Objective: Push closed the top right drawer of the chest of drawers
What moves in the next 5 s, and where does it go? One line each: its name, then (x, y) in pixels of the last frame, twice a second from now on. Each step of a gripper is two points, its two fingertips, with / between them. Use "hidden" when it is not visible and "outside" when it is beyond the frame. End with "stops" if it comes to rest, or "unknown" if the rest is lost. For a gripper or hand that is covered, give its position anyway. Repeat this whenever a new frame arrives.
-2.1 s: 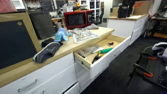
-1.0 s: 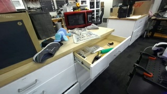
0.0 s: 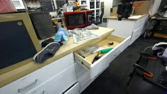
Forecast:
white drawer with metal handle: (105, 53) (105, 53) (105, 53) (105, 53) (105, 53) (105, 53) (104, 53) (103, 52) (99, 52) (95, 51) (93, 50)
gripper: (125, 19)/(120, 21) (125, 29)/(118, 31) (130, 36)/(125, 40) (132, 38)/(127, 43) (130, 38)/(125, 43) (130, 43)/(126, 47) (123, 46)/(122, 47) (120, 50)/(119, 50) (112, 49)/(112, 49) (104, 45)/(104, 45) (103, 40)/(103, 40)

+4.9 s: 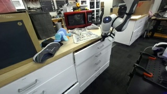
gripper: (103, 41)/(103, 41) (109, 38)/(109, 38) (114, 38)/(113, 39) (115, 37)/(112, 40) (110, 37)/(108, 39) (105, 42)/(105, 42) (103, 42)/(103, 42) (103, 42)/(103, 42) (101, 41)/(101, 41) (102, 41)/(102, 41) (105, 43)/(105, 43)

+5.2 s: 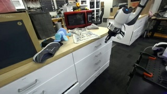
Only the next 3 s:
gripper: (105, 43)/(105, 43) (108, 44)/(108, 44) (110, 45)/(110, 45) (112, 43)/(109, 45) (112, 41)/(107, 44) (110, 38)/(103, 40) (109, 23)/(103, 24)

